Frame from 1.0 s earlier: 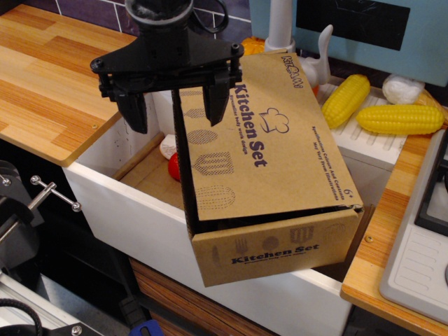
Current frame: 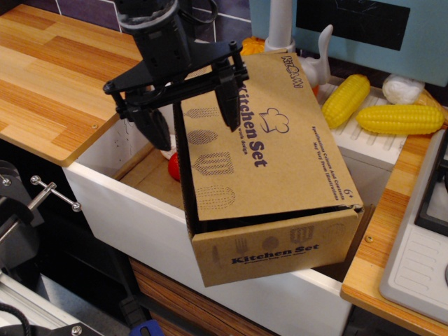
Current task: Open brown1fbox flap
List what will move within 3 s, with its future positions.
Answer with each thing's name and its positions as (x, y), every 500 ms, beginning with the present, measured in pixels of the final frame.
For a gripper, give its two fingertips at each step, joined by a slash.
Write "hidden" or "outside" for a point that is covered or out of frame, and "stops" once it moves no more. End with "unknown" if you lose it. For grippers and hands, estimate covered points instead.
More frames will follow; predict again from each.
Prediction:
brown cardboard box flap: (262, 136) (262, 136) (262, 136) (270, 129) (283, 116) (327, 104) (367, 81)
brown cardboard box: (265, 168) (265, 168) (265, 168) (269, 167) (277, 166) (269, 168) (267, 169)
black robot gripper: (168, 150)/(233, 131) (171, 161)/(234, 141) (179, 169)/(242, 147) (200, 160)/(266, 135) (223, 139)/(294, 113) (312, 101)/(386, 62) (350, 90)/(427, 50)

